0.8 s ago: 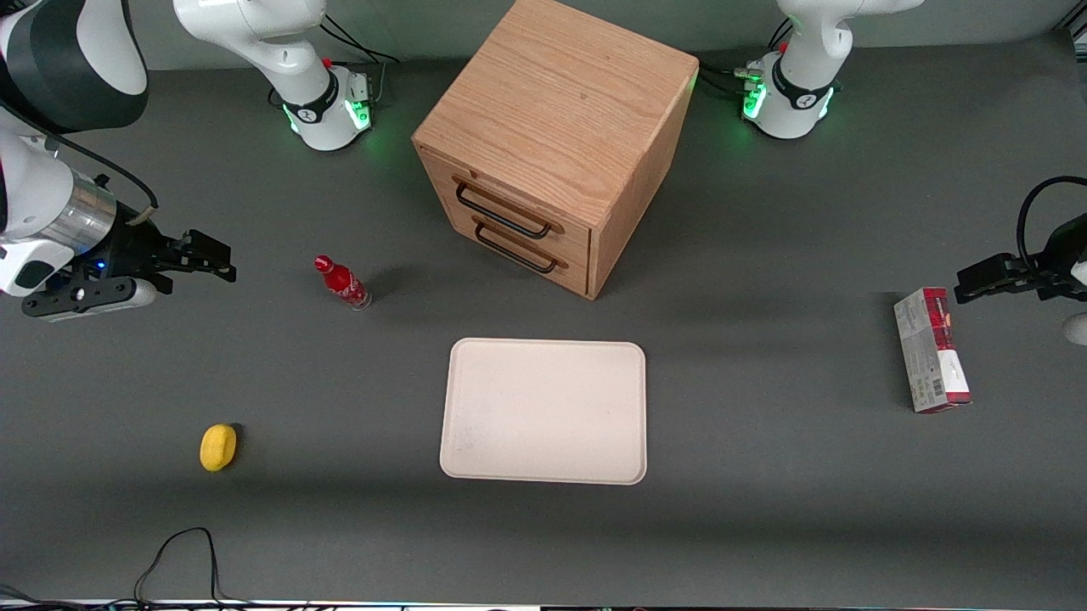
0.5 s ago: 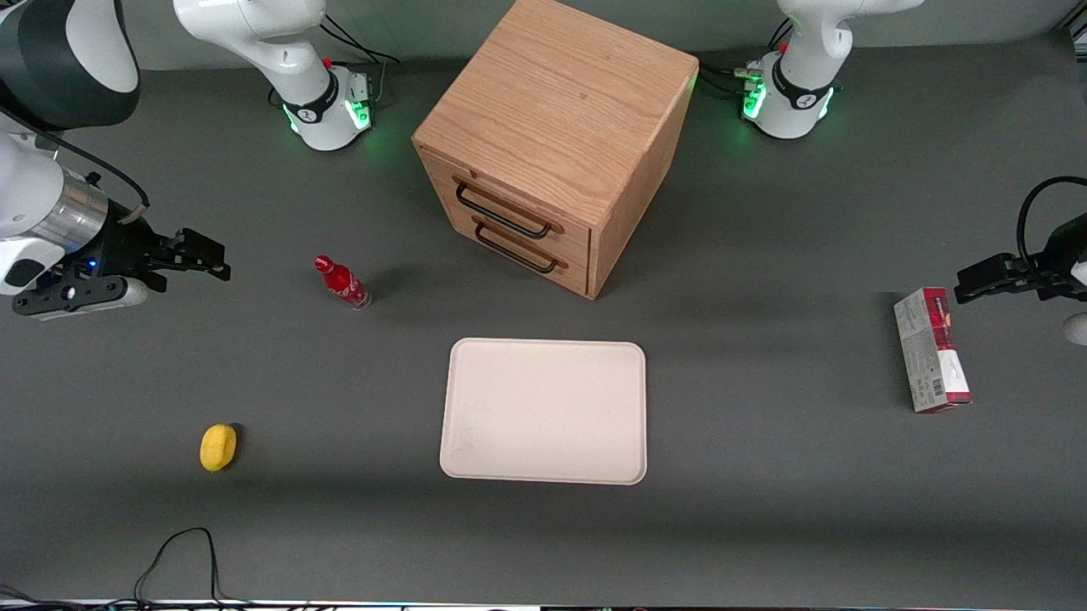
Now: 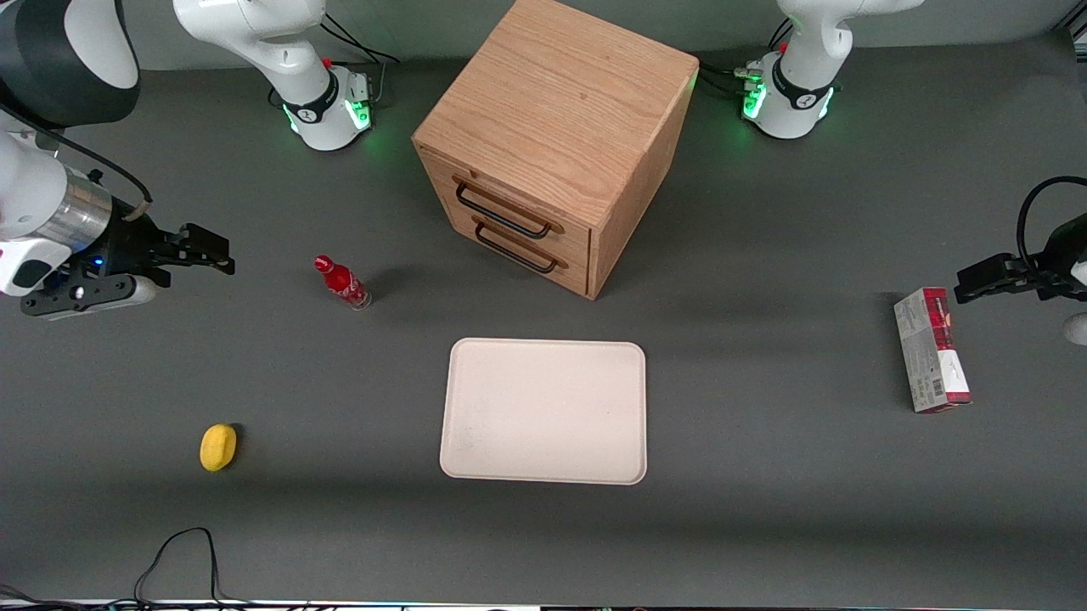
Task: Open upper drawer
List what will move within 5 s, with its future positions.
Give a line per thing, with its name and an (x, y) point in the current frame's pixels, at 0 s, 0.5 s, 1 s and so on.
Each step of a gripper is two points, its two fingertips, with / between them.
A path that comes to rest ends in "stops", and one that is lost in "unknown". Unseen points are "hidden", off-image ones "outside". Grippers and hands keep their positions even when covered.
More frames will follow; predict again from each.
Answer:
upper wooden drawer with black handle: (538, 154) (538, 154) (538, 154) (538, 154) (538, 154) (536, 159) (520, 183) (501, 214) (485, 237) (469, 259) (464, 267)
gripper: (173, 281)/(232, 269) (242, 299)/(301, 277) (404, 280)/(444, 238) (459, 260)/(489, 214) (474, 258)/(501, 213) (473, 262)/(500, 218) (447, 295)/(478, 252) (422, 324)/(455, 282) (407, 352)/(443, 311) (384, 377)/(423, 337) (363, 392)/(404, 354)

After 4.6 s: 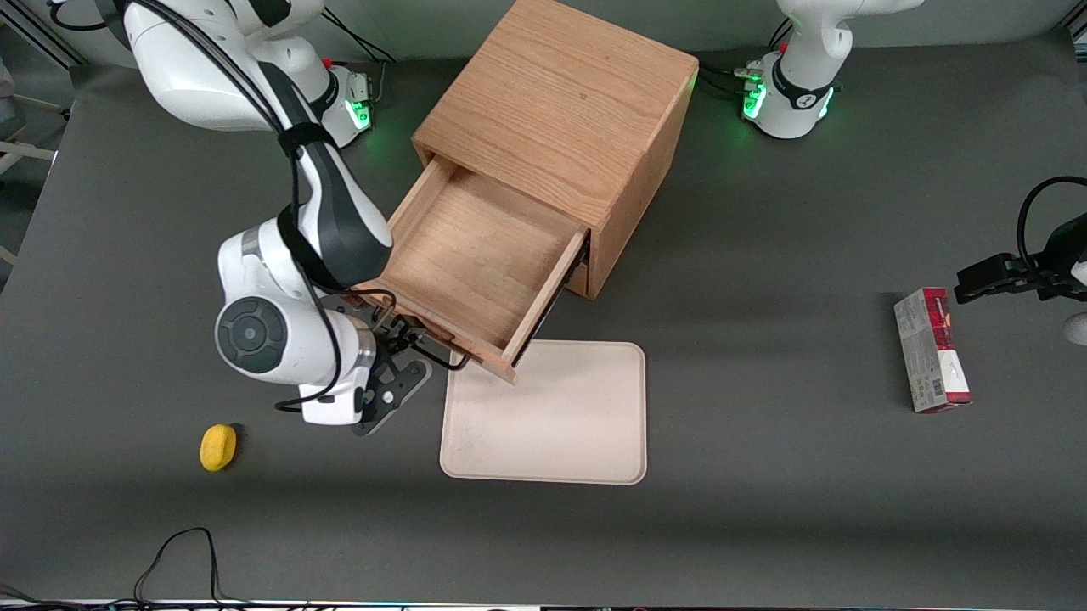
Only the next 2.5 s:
gripper: (377, 382)/(417, 343) (363, 392)/(404, 354) (350, 379)/(392, 338) (245, 327)/(296, 289) (186, 277)/(242, 263) (175, 265)/(231, 250)

